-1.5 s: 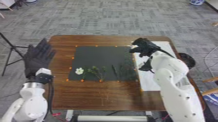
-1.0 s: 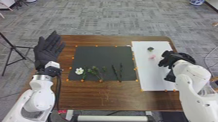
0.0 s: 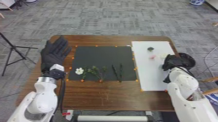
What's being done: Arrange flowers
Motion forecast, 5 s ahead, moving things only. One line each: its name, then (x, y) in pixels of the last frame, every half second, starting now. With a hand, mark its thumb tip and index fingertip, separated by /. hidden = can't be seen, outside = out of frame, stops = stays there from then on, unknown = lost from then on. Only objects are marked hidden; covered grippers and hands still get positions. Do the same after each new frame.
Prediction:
pale blue flower: hidden hidden (107, 52) (87, 58) (82, 59) (82, 59) (82, 65) (87, 62) stops
left hand: (48, 41)/(62, 36) (43, 46)/(56, 42) (37, 51)/(50, 47) (32, 50)/(46, 45) (31, 48)/(44, 43) (30, 47)/(44, 41) (29, 47)/(42, 40) (28, 48)/(41, 42) (27, 49)/(41, 42) (26, 50)/(40, 44) (26, 51)/(40, 45)
right hand: (163, 68)/(164, 64) (136, 61)/(136, 58) (109, 54)/(108, 51) (89, 59)/(88, 56) (85, 61)/(83, 58) (85, 61)/(84, 59) (85, 66)/(84, 63) (88, 63)/(89, 57) (90, 60)/(91, 53) (99, 61)/(99, 54) (105, 67)/(105, 62)

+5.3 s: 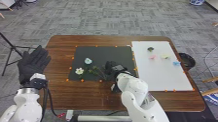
left hand: (26, 52)/(40, 46) (26, 52)/(41, 46) (27, 52)/(42, 47) (26, 53)/(41, 47) (28, 53)/(42, 47) (31, 50)/(46, 45) (33, 50)/(48, 44) (34, 50)/(49, 45) (34, 51)/(49, 45) (33, 52)/(48, 46) (32, 53)/(47, 47)
right hand: (105, 73)/(106, 68) (102, 77)/(100, 71) (102, 76)/(102, 69) (108, 64)/(113, 57) (132, 53)/(136, 47) (164, 57)/(168, 51) (173, 63)/(177, 57) (177, 66)/(178, 62) (175, 66)/(177, 61) (171, 62)/(171, 58) (168, 68)/(170, 64)

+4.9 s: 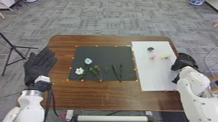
right hand: (172, 69)/(174, 65) (152, 64)/(153, 61) (132, 59)/(132, 56) (114, 56)/(113, 53) (106, 59)/(104, 56) (98, 63)/(96, 60) (93, 65)/(90, 62) (93, 65)/(90, 61) (93, 66)/(89, 61) (103, 56)/(104, 48) (150, 55)/(150, 48)

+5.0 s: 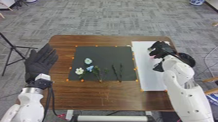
pink flower: (153, 57) (152, 58) (152, 60) (133, 60) (113, 61) (102, 62) (102, 64) (102, 66) stops
right hand: (150, 55)/(150, 48) (152, 59)/(152, 54) (155, 63)/(154, 60) (136, 63)/(135, 59) (117, 63)/(116, 59) (105, 63)/(105, 59) (105, 64)/(104, 60) (104, 65)/(104, 61) (117, 64)/(118, 58) (150, 58)/(154, 49) (156, 61)/(160, 53)

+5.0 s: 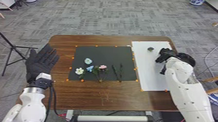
large cream flower: hidden hidden hidden hidden hidden (116, 59) (117, 62) (117, 64) stops
right hand: (156, 61)/(159, 53) (161, 62)/(161, 57) (159, 59)/(158, 54) (156, 55)/(152, 49) (134, 58)/(129, 52) (116, 61)/(111, 57) (117, 63)/(112, 59) (118, 65)/(112, 60) (119, 65)/(111, 60) (119, 63)/(113, 56) (124, 53)/(123, 47)

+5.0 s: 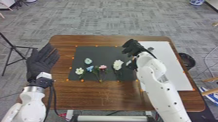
dark green flower: (151, 49) (151, 50) (151, 50) (150, 51) (149, 52) (147, 54) (139, 60) (131, 66) (127, 69) (126, 71) (126, 72)
left hand: (35, 49)/(49, 43) (39, 48)/(53, 42) (42, 47)/(56, 41) (43, 46)/(57, 40) (43, 46)/(57, 40) (42, 46)/(56, 40) (39, 45)/(54, 39) (37, 44)/(52, 38) (36, 44)/(51, 38) (36, 44)/(50, 38) (35, 45)/(49, 39)
right hand: (123, 53)/(123, 47) (136, 53)/(135, 48) (148, 54)/(147, 50) (151, 55)/(150, 51) (150, 55)/(150, 51) (149, 56)/(149, 52) (141, 62)/(141, 58) (133, 68)/(133, 64) (130, 70)/(130, 66) (127, 71)/(128, 67) (127, 69)/(129, 64)

